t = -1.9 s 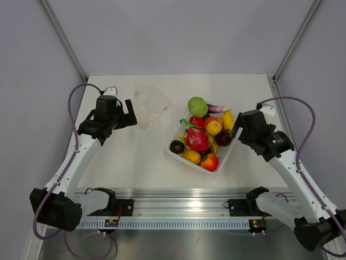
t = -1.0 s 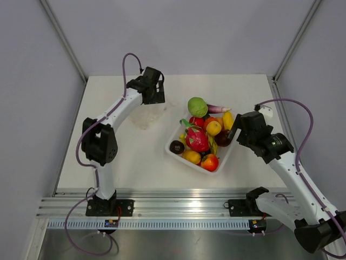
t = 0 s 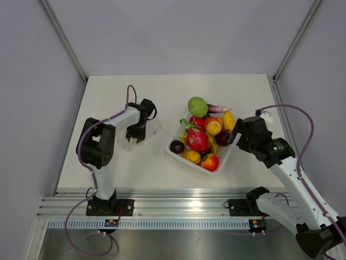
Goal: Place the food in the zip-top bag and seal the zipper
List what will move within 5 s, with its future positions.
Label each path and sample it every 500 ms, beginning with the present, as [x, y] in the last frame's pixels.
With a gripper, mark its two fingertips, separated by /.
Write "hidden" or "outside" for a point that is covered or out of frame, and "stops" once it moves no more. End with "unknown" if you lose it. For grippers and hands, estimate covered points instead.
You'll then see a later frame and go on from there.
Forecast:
clear zip-top bag: [139, 128] [139, 128] [139, 128] [139, 129] [138, 131] [143, 131] [152, 129] [151, 131] [152, 134] stops
robot's left gripper: [129, 141]/[136, 142] [130, 107]/[147, 105] [140, 114]/[153, 111] [141, 116]/[150, 114] [145, 118]/[145, 118] [150, 111]/[150, 111] [158, 117]/[158, 117] [157, 121]/[157, 121] [155, 124]/[155, 124] [156, 123]/[156, 123] [147, 125]/[159, 125]
robot's right gripper: [231, 138]/[249, 146] [229, 138]/[247, 146] [230, 139]/[248, 146] [230, 142]/[248, 149] [228, 142]/[247, 150] [212, 129]/[228, 136] [175, 121]/[187, 124] [166, 129]/[174, 131] [165, 123]/[179, 126] [169, 128]/[169, 128] [163, 129]/[163, 129]

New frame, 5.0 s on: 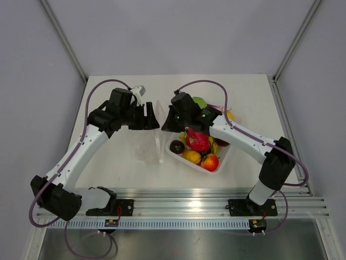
clear zip-top bag: [154, 135] [153, 131] [153, 131] [152, 131] [148, 131] [146, 131] [146, 131] [147, 131] [148, 129] [151, 128] [158, 126]
green cabbage: [198, 107] [198, 107] [198, 107] [198, 107] [198, 107] [198, 107] [198, 107] [198, 107] [195, 106] [181, 103] [166, 112]
robot's left gripper: [147, 126]/[159, 126] [153, 130]/[154, 130] [140, 127]/[140, 127] [145, 128]/[145, 128] [146, 127]/[146, 127] [146, 128]/[146, 128] [146, 128]/[146, 128] [147, 129]/[147, 129] [149, 126]/[149, 126] [152, 125]/[152, 125] [158, 121]/[158, 121]
robot's right gripper: [163, 129]/[163, 129] [164, 127]/[164, 127] [174, 128]/[174, 128] [170, 128]/[178, 129] [181, 118]/[195, 118] [196, 106]/[215, 105] [191, 105]/[208, 101] [189, 106]/[206, 103] [190, 103]/[202, 102] [174, 101]/[187, 99] [161, 109]/[172, 110]

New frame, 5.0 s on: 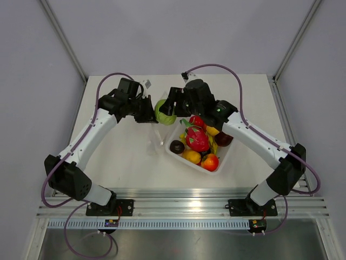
clear zip-top bag: [158, 126] [157, 126] [155, 124] [157, 126] [168, 125] [165, 128] [167, 125] [168, 124] [161, 127] [159, 128] [155, 126]
green cabbage: [166, 112] [171, 115] [177, 121] [178, 122] [182, 121] [165, 128] [165, 128] [165, 129] [164, 133] [163, 134] [157, 134]
robot's left gripper: [158, 121]/[158, 121] [160, 119]/[160, 119] [168, 113]/[168, 113] [169, 115]/[169, 115] [172, 114]/[172, 114] [173, 115]/[173, 115] [174, 115]/[174, 115] [171, 117]/[171, 117] [142, 119]/[154, 118] [136, 121]/[140, 121] [139, 113]/[139, 113]
robot's right gripper: [161, 109]/[172, 110] [163, 108]/[175, 109] [170, 120]/[181, 121] [166, 121]/[182, 122] [174, 117]/[190, 118] [177, 114]/[193, 116] [191, 114]/[204, 119] [186, 121]/[186, 121] [163, 117]/[163, 117] [163, 116]/[163, 116] [161, 114]/[161, 114]

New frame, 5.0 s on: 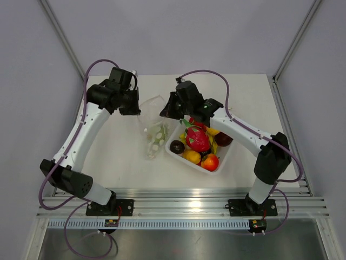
clear zip-top bag: [155, 126] [154, 128] [148, 111] [160, 126] [161, 126] stops
green cabbage: [157, 134] [152, 132] [148, 117] [163, 131] stops
round yellow citrus fruit: [214, 128] [214, 128] [214, 128] [214, 128] [214, 128] [214, 128] [213, 127] [208, 116] [177, 107] [162, 123] [160, 147]
robot's left gripper: [139, 113]/[139, 113] [141, 125]/[141, 125] [141, 96]/[141, 96] [145, 119]/[145, 119] [148, 116]/[148, 116] [152, 113]/[152, 113] [153, 114]/[153, 114] stops
robot's right gripper: [161, 114]/[161, 114] [166, 121]/[166, 121] [164, 106]/[164, 106] [166, 122]/[178, 123] [194, 106]/[211, 110] [205, 121]/[223, 126] [207, 125]/[220, 128] [206, 116]/[218, 120] [171, 99]/[183, 101] [157, 111]/[175, 111] [170, 112]/[181, 112]

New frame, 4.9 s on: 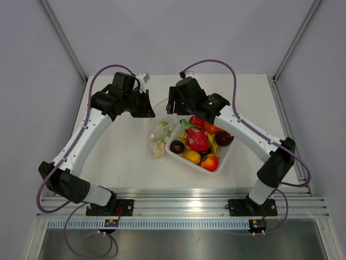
dark red apple: [224, 138] [224, 138] [224, 138] [224, 138] [224, 138] [224, 137] [223, 134] [223, 131] [196, 111] [169, 121] [159, 131]
robot's right gripper: [168, 108]/[181, 109] [175, 113]/[175, 113] [181, 114]/[181, 114] [187, 107]/[204, 109] [220, 129]/[237, 135] [217, 130]/[234, 137] [217, 132]/[231, 137] [219, 125]/[233, 131] [198, 101]/[212, 104] [166, 106]/[181, 107] [175, 102]/[190, 103]

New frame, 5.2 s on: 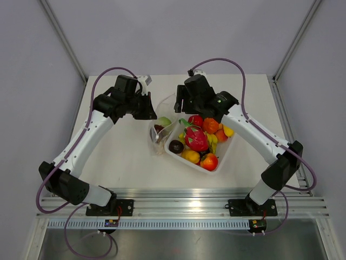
dark red apple: [158, 133] [154, 132] [158, 132] [156, 132] [153, 133] stops
small orange pumpkin: [211, 125] [211, 125] [211, 125] [211, 125] [211, 121] [210, 114] [203, 105] [178, 117] [163, 125] stops
robot's left gripper: [156, 117]/[156, 117] [148, 109]/[148, 109] [149, 117]/[149, 117] [151, 116]/[151, 116] [151, 110]/[151, 110] stops
robot's right gripper: [175, 107]/[189, 108] [176, 112]/[176, 112] [172, 109]/[185, 109] [205, 100]/[221, 106] [206, 119]/[221, 124] [208, 120]/[219, 124] [201, 102]/[213, 105] [169, 103]/[181, 104] [190, 100]/[207, 102] [216, 115]/[232, 117] [223, 121]/[237, 122]

